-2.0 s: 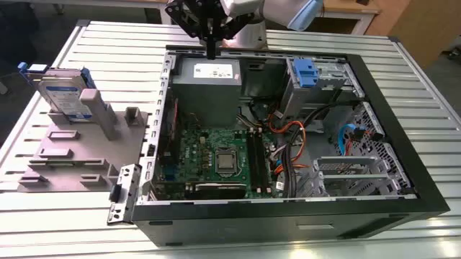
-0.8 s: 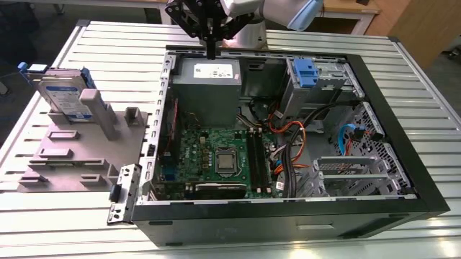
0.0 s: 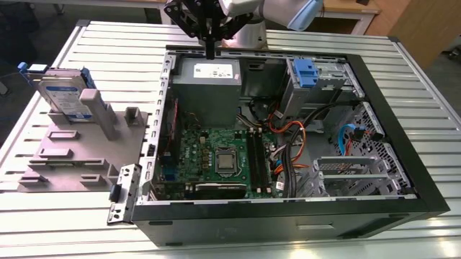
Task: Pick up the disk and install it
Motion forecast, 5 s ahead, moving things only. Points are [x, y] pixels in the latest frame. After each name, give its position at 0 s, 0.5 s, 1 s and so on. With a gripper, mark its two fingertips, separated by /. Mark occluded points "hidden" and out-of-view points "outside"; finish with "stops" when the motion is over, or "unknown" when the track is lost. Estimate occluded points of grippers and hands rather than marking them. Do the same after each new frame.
gripper: [214, 58]/[213, 58] [211, 58]/[210, 58] [207, 58]/[207, 58] [203, 58]/[202, 58] [199, 58]/[198, 58] [196, 58]/[195, 58] [195, 58]/[194, 58] [194, 58]/[194, 58] [192, 58]/[192, 58] [191, 58]/[190, 58] [188, 58]/[187, 58]

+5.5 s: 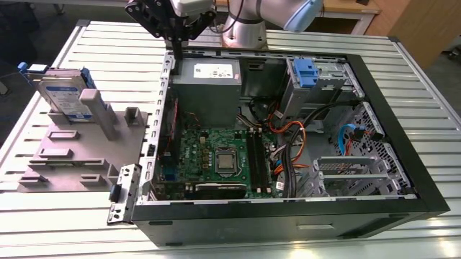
gripper: [183, 58]/[183, 58] [178, 58]/[177, 58] [172, 58]/[171, 58] [167, 58]/[166, 58] [161, 58]/[160, 58] [155, 58]/[154, 58] [152, 58]/[151, 58] [151, 58]/[151, 58] [150, 58]/[150, 58] stops

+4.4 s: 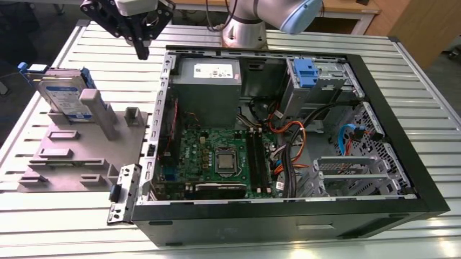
gripper: [148, 58]/[148, 58] [148, 58]/[147, 57] [146, 57]/[146, 57] [145, 57]/[145, 57] [145, 57]/[144, 57] [144, 57]/[144, 57] [142, 58]/[142, 58] [138, 58]/[137, 58] [133, 58]/[132, 58] [127, 58]/[127, 58] [125, 58]/[124, 58]

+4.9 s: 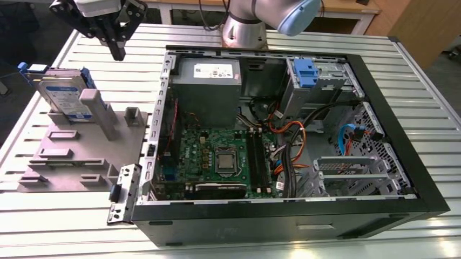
gripper: [125, 58]/[124, 58] [122, 58]/[122, 58] [122, 58]/[122, 58] [121, 59]/[120, 59] [114, 59]/[114, 59] [107, 59]/[107, 59] [102, 60]/[102, 60] [95, 60]/[95, 60] [87, 62]/[87, 62] [79, 63]/[79, 63] [72, 64]/[72, 64]

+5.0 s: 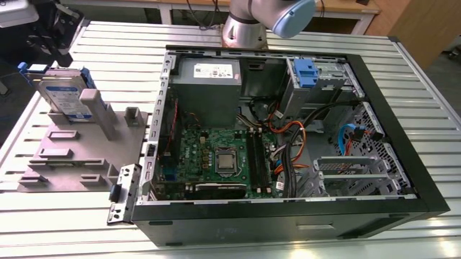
gripper: [72, 64]/[72, 64] [69, 65]/[69, 65] [67, 66]/[66, 66] [65, 67]/[65, 67] [63, 68]/[63, 68] [60, 68]/[60, 68] stops

